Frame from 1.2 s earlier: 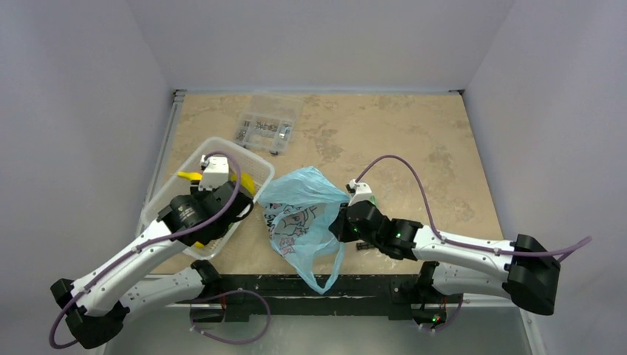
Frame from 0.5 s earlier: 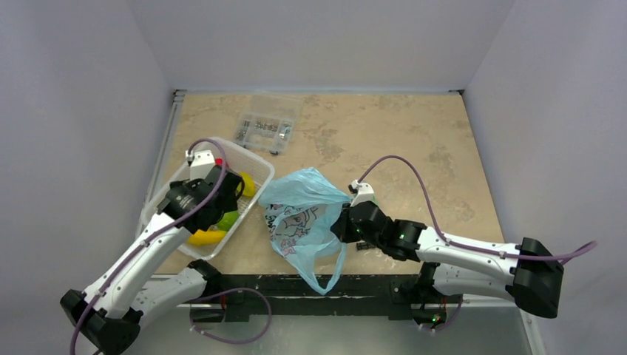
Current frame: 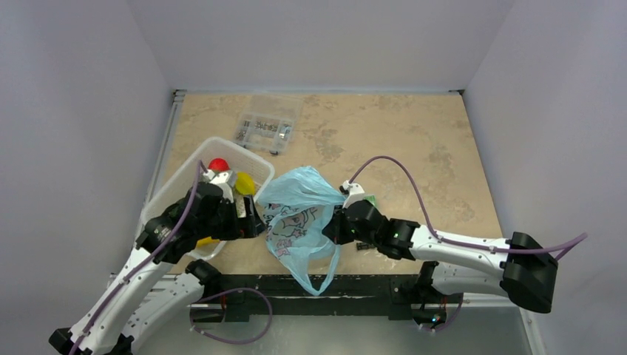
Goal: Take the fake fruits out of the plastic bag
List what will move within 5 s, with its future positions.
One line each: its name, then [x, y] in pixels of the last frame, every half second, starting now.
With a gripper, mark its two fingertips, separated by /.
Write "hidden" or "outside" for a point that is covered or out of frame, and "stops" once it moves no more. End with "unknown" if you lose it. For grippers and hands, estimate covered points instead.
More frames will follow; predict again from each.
light blue plastic bag: [303, 220] [305, 224] [302, 224] [303, 220] [308, 210] [307, 211] [308, 210] [307, 209] [307, 209] [307, 209] [303, 205]
round green fake lime: hidden [299, 196] hidden hidden hidden hidden [307, 204] hidden hidden hidden [237, 202]
robot's left gripper: [239, 229]/[266, 227] [285, 232]/[305, 236] [300, 223]/[310, 226] [294, 208]/[308, 210] [295, 199]/[315, 202] [300, 202]/[315, 206] [300, 201]/[315, 205] [243, 207]/[261, 209] [190, 212]/[210, 205] [189, 216]/[207, 207] [184, 217]/[215, 200]

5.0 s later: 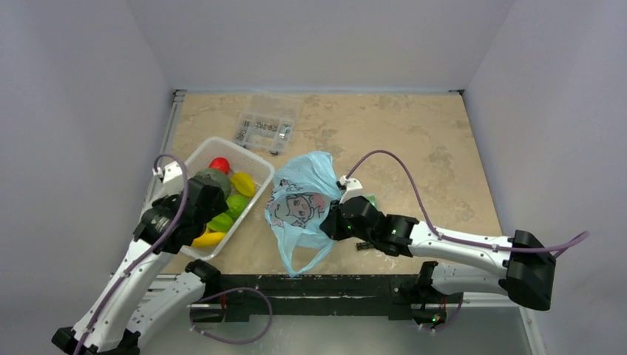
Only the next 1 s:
robot's left gripper: [183, 217]/[215, 201] [168, 204]/[198, 192] [131, 212]/[161, 205]
robot's right gripper: [320, 226]/[323, 225] [318, 214]/[344, 208] [367, 179]/[397, 176]

